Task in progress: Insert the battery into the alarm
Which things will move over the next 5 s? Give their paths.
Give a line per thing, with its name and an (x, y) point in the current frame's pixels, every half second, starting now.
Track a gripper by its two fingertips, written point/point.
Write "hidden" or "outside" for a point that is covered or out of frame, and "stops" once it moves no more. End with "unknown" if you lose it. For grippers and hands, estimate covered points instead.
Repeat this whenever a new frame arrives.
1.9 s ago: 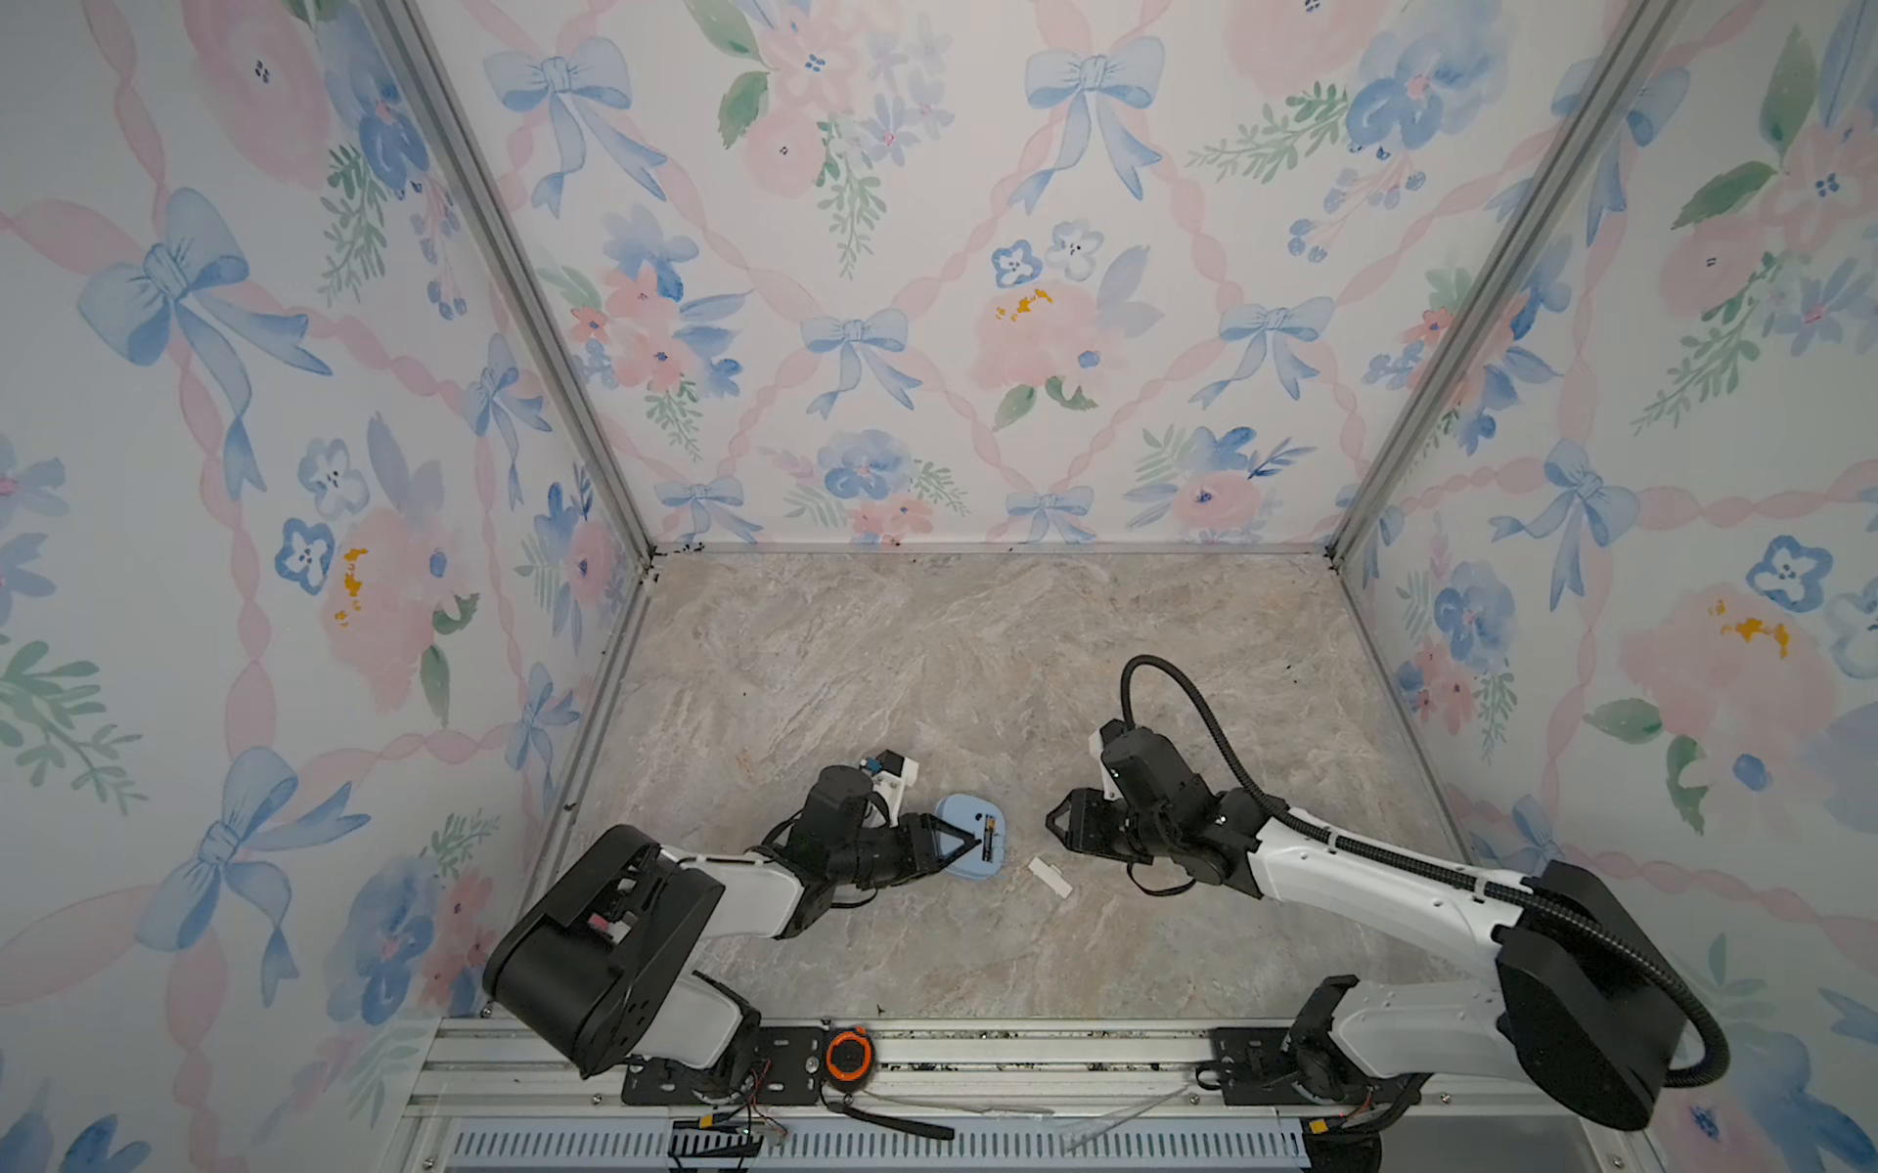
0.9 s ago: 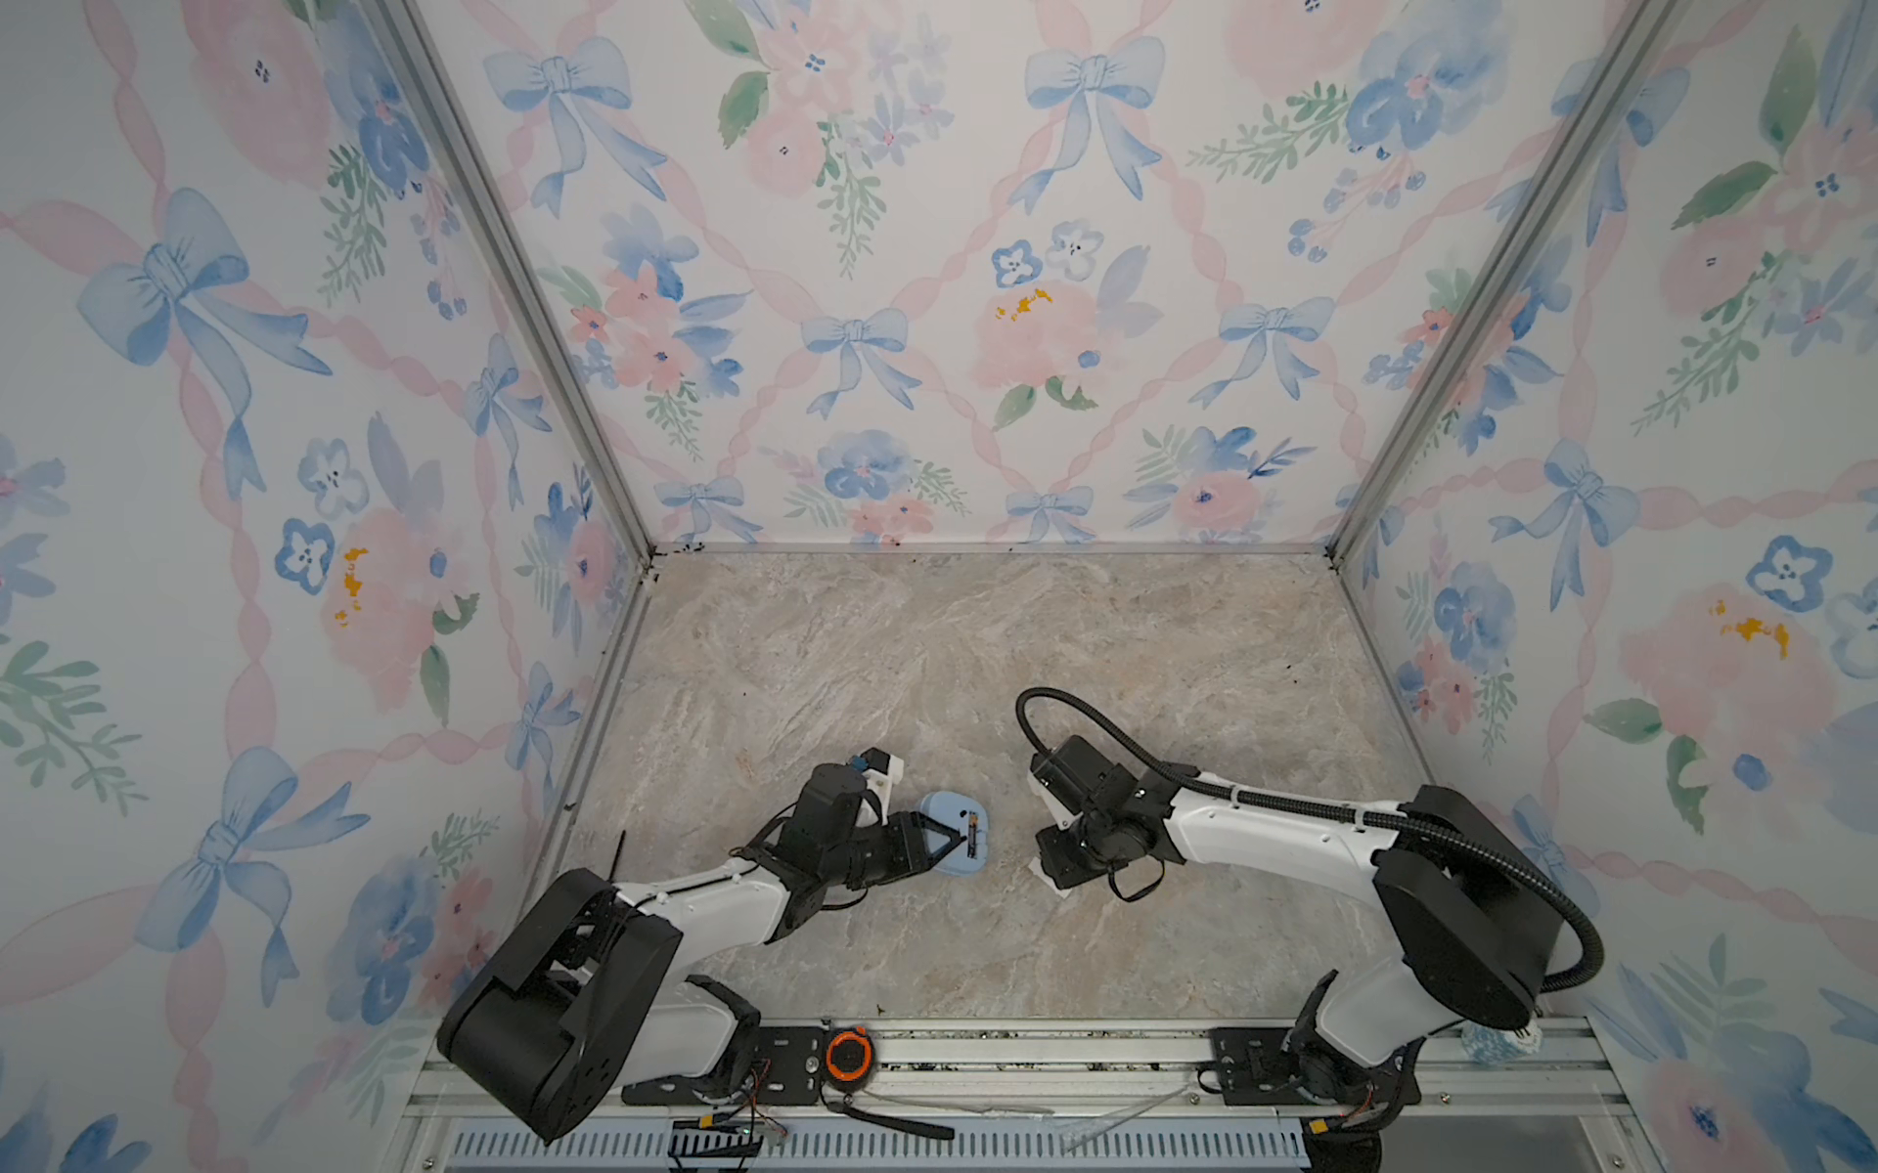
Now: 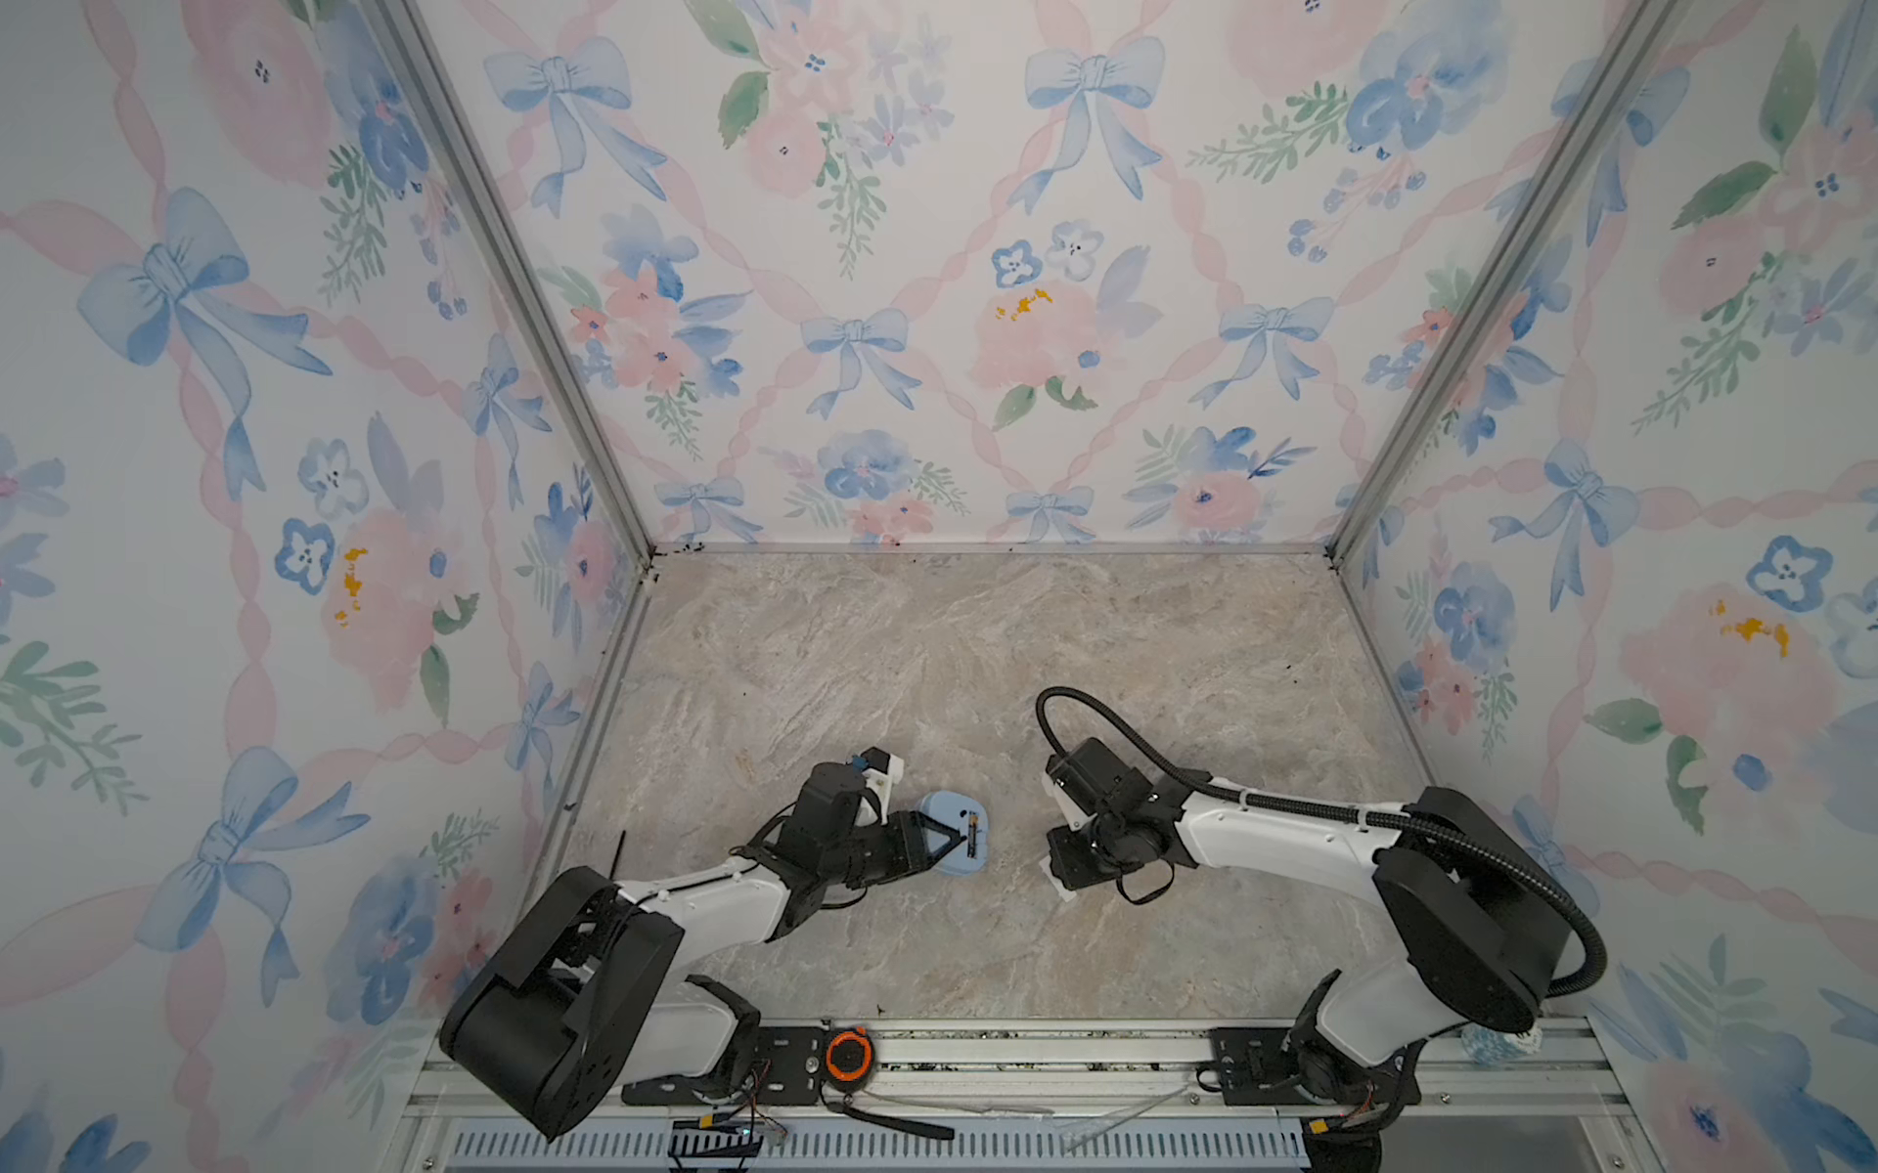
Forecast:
small white battery cover: (1059, 880) (1057, 880) (1053, 878) (1043, 856) (1017, 832) (995, 830) stops
robot's right gripper: (1054, 869)/(1067, 865) (1060, 865)/(1070, 864) (1060, 869)/(1065, 868) (1062, 858)/(1064, 858) (1020, 826)/(1022, 827) (1003, 826)/(1005, 827) stops

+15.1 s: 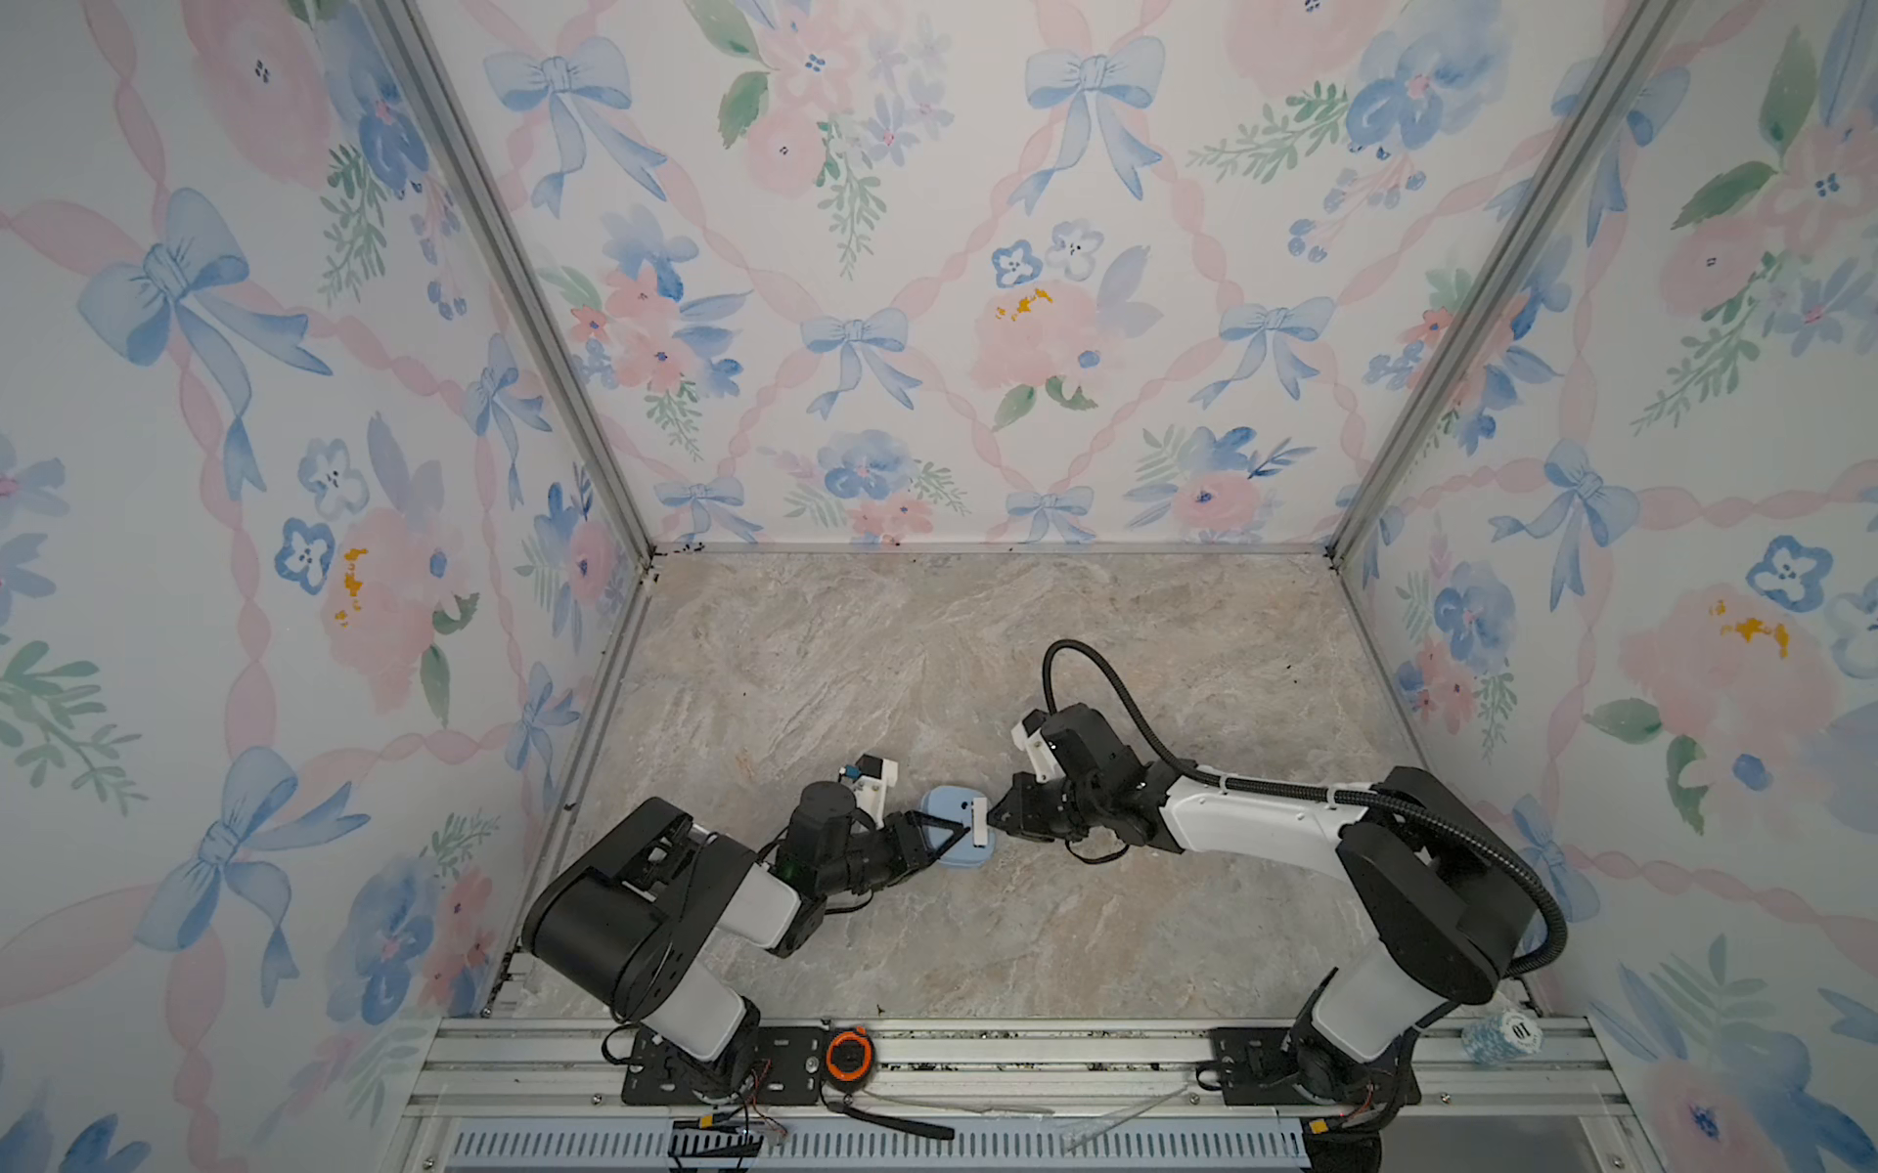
robot's left gripper: (948, 845)/(962, 836) (951, 844)/(965, 835) (957, 848)/(971, 840) (962, 852)/(974, 844) (959, 848)/(971, 838) (952, 851)/(965, 841) (951, 851)/(964, 841) (924, 797)/(945, 787) (914, 838)/(928, 814) stops
robot's right gripper: (988, 821)/(990, 821) (990, 819)/(992, 819) (998, 829)/(1000, 830) (998, 832)/(1000, 832) (995, 824)/(997, 824) (993, 829)/(1009, 830) (996, 813)/(1035, 813) (1047, 786)/(1096, 776) (959, 912)/(989, 841) (917, 880)/(933, 829) (917, 857)/(930, 822)

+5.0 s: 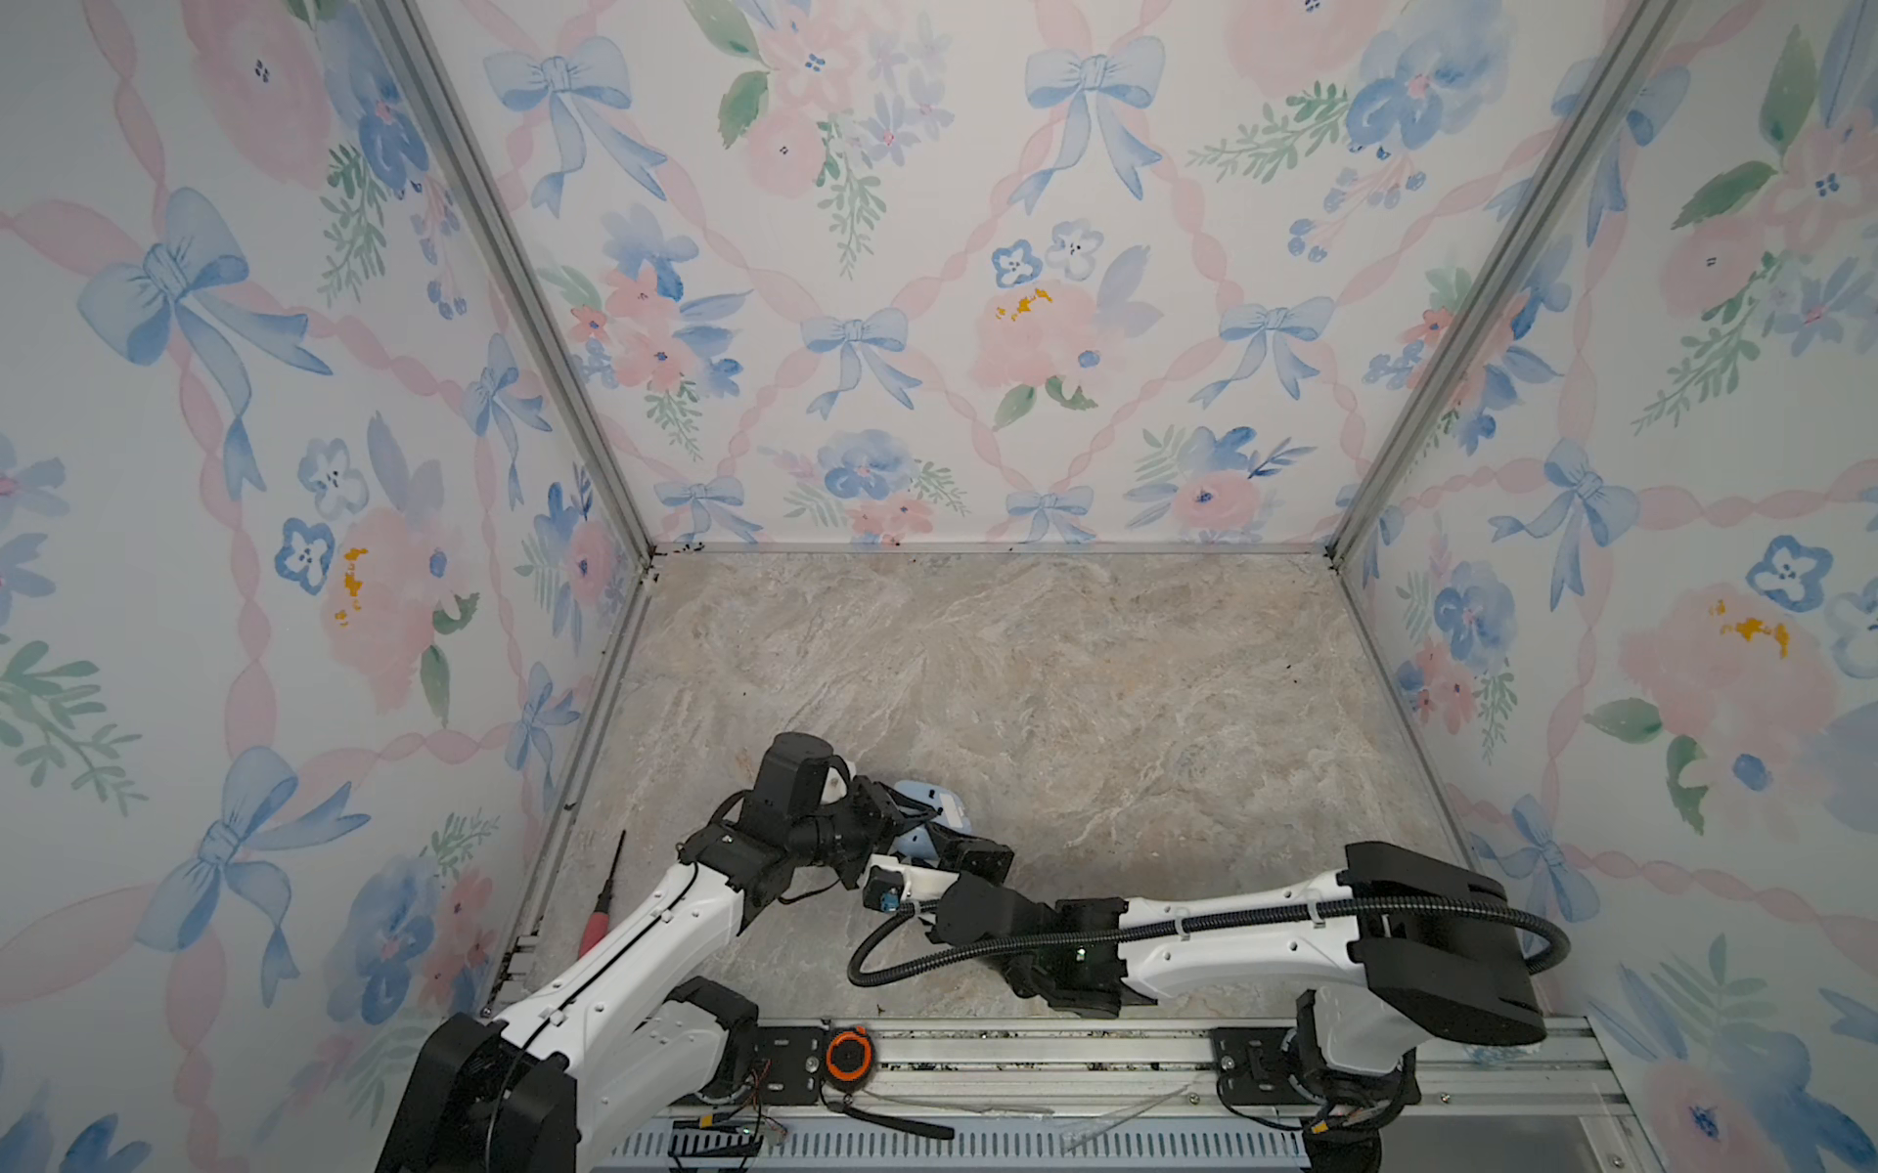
light blue alarm clock: (927, 818) (927, 818) (927, 819) (927, 821) (927, 824) (934, 831) (983, 798) (1045, 730) (989, 786) (982, 786) (975, 793)
small white battery cover: (951, 809) (951, 809) (951, 810) (952, 812) (953, 815) (961, 822) hidden hidden (1036, 821) hidden hidden
robot's left gripper: (921, 837)/(933, 812) (923, 838)/(934, 812) (922, 840)/(934, 814) (917, 842)/(929, 815) (921, 843)/(932, 816) (915, 846)/(939, 801) (880, 793)/(916, 763) (849, 806)/(892, 782) (860, 832)/(901, 808) (868, 830)/(907, 807) (885, 824)/(916, 799)
robot's right gripper: (917, 857)/(930, 822) (927, 858)/(943, 822) (927, 856)/(943, 821) (926, 855)/(938, 826) (930, 856)/(941, 828) (936, 855)/(948, 827) (979, 808)/(1000, 785) (1050, 728)/(1069, 736) (1000, 775)/(1015, 790) (1000, 782)/(1014, 795) (956, 801)/(983, 783)

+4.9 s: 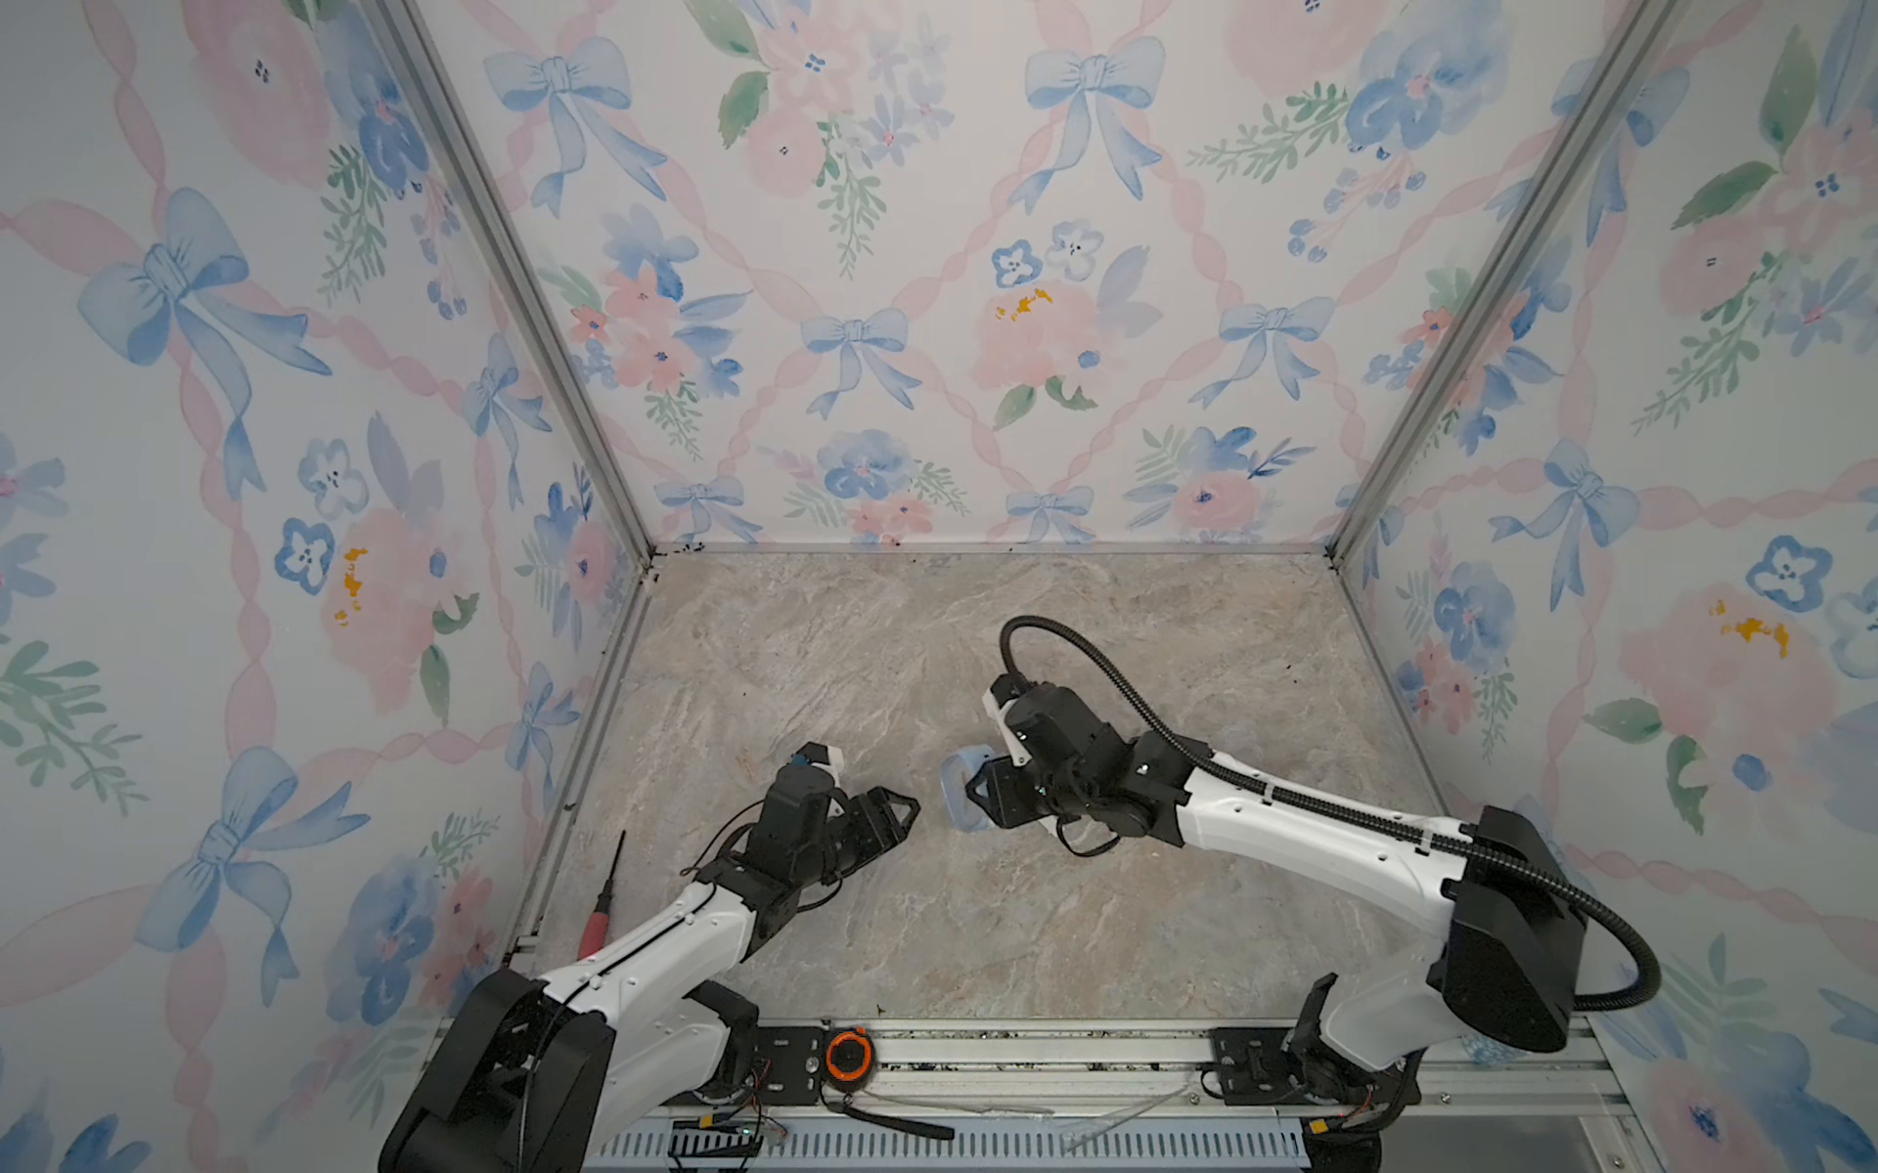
light blue alarm clock: (977, 786) (969, 819) (955, 835) (953, 836) (941, 825) (948, 821) stops
robot's left gripper: (883, 827)/(916, 804) (888, 829)/(915, 790) (921, 857)/(940, 829) (937, 847)/(948, 826) (927, 835)/(941, 818) (927, 827)/(945, 816) (941, 823)/(958, 814) stops
robot's right gripper: (973, 789)/(999, 782) (993, 853)/(1003, 831) (944, 869)/(953, 847) (943, 870)/(955, 847) (1093, 739)/(1149, 729) (1094, 808)/(1113, 818) (1053, 792)/(1070, 802) (1043, 782)/(1065, 793) (1057, 804)/(1076, 812) stops

